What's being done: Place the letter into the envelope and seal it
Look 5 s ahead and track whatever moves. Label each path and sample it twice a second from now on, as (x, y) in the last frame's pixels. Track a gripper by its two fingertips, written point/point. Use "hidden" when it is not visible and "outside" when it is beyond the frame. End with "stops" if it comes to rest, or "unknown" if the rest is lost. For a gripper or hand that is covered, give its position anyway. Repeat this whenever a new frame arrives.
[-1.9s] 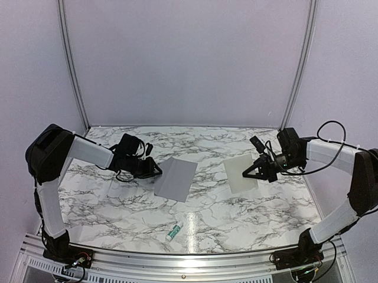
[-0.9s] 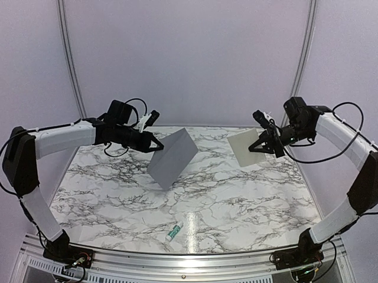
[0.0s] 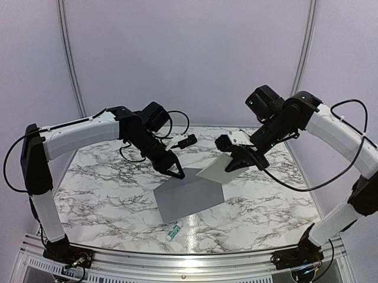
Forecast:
gray envelope: (189, 195) (194, 200) (199, 206) (199, 206) (199, 207) (200, 208) (200, 207) (200, 207) (200, 206) (200, 206) (198, 203)
cream paper letter: (223, 168) (217, 174) (210, 181) (208, 188) (205, 191) (203, 192) (202, 195) (199, 195) (198, 196) (202, 195) (205, 198)
robot's left gripper: (183, 177)/(183, 177) (191, 187)/(191, 187) (196, 190)/(196, 190) (197, 191)/(197, 191) (197, 192)/(197, 192) (198, 192)/(198, 192) (198, 193)/(198, 193) (198, 193)/(198, 193) (198, 191)/(198, 191) stops
robot's right gripper: (226, 171)/(226, 170) (212, 181)/(212, 180) (212, 182)/(212, 181) (213, 190)/(213, 189) (210, 192)/(210, 192) (206, 188)/(205, 187) (204, 193)/(204, 193) (201, 192)/(201, 191) (202, 198)/(201, 197) (206, 190)/(206, 190) (211, 197)/(211, 197)

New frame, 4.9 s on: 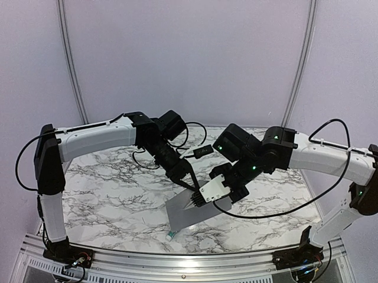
gray envelope: (198, 204) (196, 200) (196, 200) (196, 199) (198, 200) (199, 201) (198, 199) (199, 198) (203, 196) (207, 198) (208, 200)
robot's left gripper: (198, 190)/(198, 190) (198, 190)/(198, 190) (197, 189)/(197, 189) (199, 188)/(199, 188) (199, 186)/(199, 186) (198, 186)/(198, 186) (198, 186)/(198, 186) (199, 187)/(199, 187) (199, 180)/(199, 180) (202, 181)/(202, 181) (202, 183)/(202, 183)
robot's right gripper: (211, 197)/(211, 197) (209, 198)/(209, 198) (208, 196)/(208, 196) (207, 199)/(207, 198) (211, 196)/(209, 191) (209, 187)/(209, 187) (211, 194)/(211, 193) (211, 199)/(209, 195) (214, 197)/(209, 184) (221, 202)/(217, 186) (215, 204)/(212, 186)

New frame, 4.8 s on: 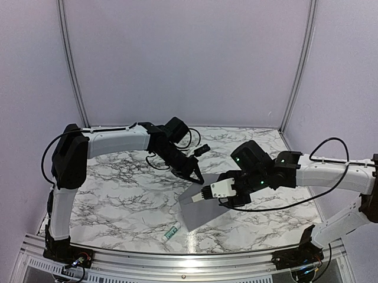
gray envelope: (208, 200) (207, 201) (207, 202) (207, 201) (206, 201) (206, 201) (202, 196) (196, 190) (190, 185) (186, 186) (184, 187)
cream paper letter: (211, 201) (211, 203) (210, 203) (210, 203) (209, 203) (209, 203) (204, 198) (198, 191) (193, 185) (189, 186) (187, 186)
green and white glue stick: (172, 232) (169, 229) (164, 227) stops
translucent glue cap: (178, 225) (175, 223) (171, 220) stops
robot's left gripper: (202, 183)/(202, 183) (202, 184)/(202, 184) (201, 184)/(201, 184) (201, 184)/(201, 184) (200, 184)/(200, 184) (201, 184)/(201, 184) (200, 182)/(200, 182) (193, 180)/(193, 180) (176, 176)/(176, 176) (168, 179)/(170, 178) (145, 170)/(167, 166)
robot's right gripper: (220, 204)/(217, 186) (212, 207)/(209, 189) (214, 211)/(210, 195) (214, 205)/(210, 187) (212, 202)/(208, 183) (214, 210)/(208, 192) (221, 188)/(220, 168) (237, 158)/(246, 138) (234, 159)/(243, 141) (231, 171)/(236, 154) (232, 159)/(240, 143)

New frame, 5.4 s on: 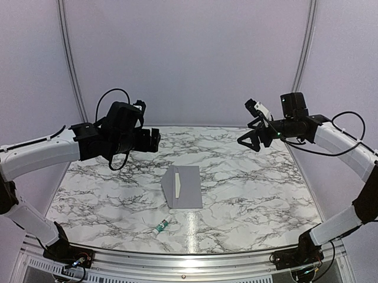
green and white glue stick: (162, 225) (162, 225) (162, 225) (162, 225) hidden hidden hidden (209, 190) stops
translucent glue cap: (169, 219) (169, 219) hidden hidden hidden hidden hidden (215, 183) stops
robot's left gripper: (134, 135)/(159, 137) (142, 152)/(155, 155) (159, 214)/(171, 222) (156, 222)/(165, 229) (157, 227)/(163, 231) (162, 222)/(165, 225) (195, 198)/(197, 201) (207, 193)/(209, 196) (208, 194)/(210, 197) (207, 196)/(209, 199) (206, 197)/(208, 200)
robot's right gripper: (238, 140)/(249, 127) (244, 146)/(251, 136) (243, 167)/(249, 156) (243, 166)/(248, 155) (243, 167)/(248, 156) (243, 166)/(248, 156) (242, 146)/(243, 137) (231, 176)/(227, 169) (226, 182)/(221, 174) (220, 184)/(216, 177) (219, 185)/(215, 177)

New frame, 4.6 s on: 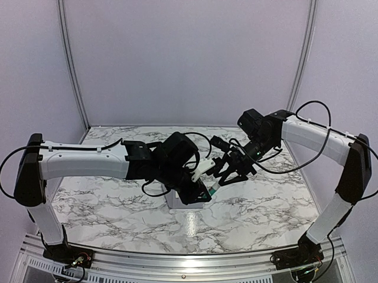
green and white glue stick: (211, 192) (210, 192) (209, 194) (209, 193) (209, 192) (208, 193) (206, 196) (203, 200) (202, 198) (201, 194) (202, 188)
translucent glue cap: (216, 186) (216, 186) (215, 188) (215, 187) (214, 185) (213, 186) (220, 170) (234, 173) (246, 192) (249, 199) (249, 200)
robot's left gripper: (207, 196)/(209, 199) (207, 197)/(209, 200) (206, 199)/(208, 202) (206, 196)/(208, 199) (207, 195)/(209, 198) (206, 195)/(208, 198) (205, 196)/(207, 199) (201, 203)/(203, 205) (200, 199)/(202, 202) (200, 195)/(202, 198) (199, 194)/(201, 197)
robot's right gripper: (220, 184)/(216, 177) (219, 186)/(215, 177) (219, 184)/(215, 174) (219, 185)/(215, 176) (218, 185)/(215, 179) (216, 185)/(215, 183) (221, 175)/(220, 173) (233, 169)/(233, 167) (248, 194)/(249, 192) (249, 199)/(251, 195) (248, 200)/(251, 193)

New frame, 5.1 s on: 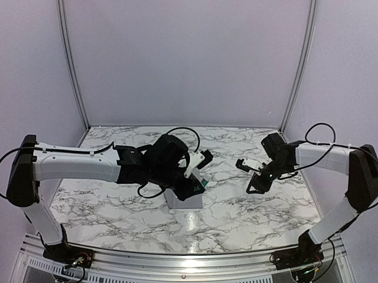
green and white glue stick: (202, 186) (209, 139) (214, 120) (217, 121) (217, 121) (217, 122) stops
robot's left gripper: (200, 187)/(202, 190) (210, 140)/(213, 141) (216, 124)/(219, 125) (220, 127)/(223, 128) (216, 125)/(224, 127) (217, 125)/(222, 126) stops
robot's right gripper: (247, 191)/(251, 183) (236, 153)/(239, 144) (216, 146)/(216, 137) (214, 142)/(213, 137) (213, 140)/(213, 138) (213, 141)/(213, 140) (213, 142)/(214, 136) (213, 143)/(214, 138) (213, 148)/(214, 142) stops

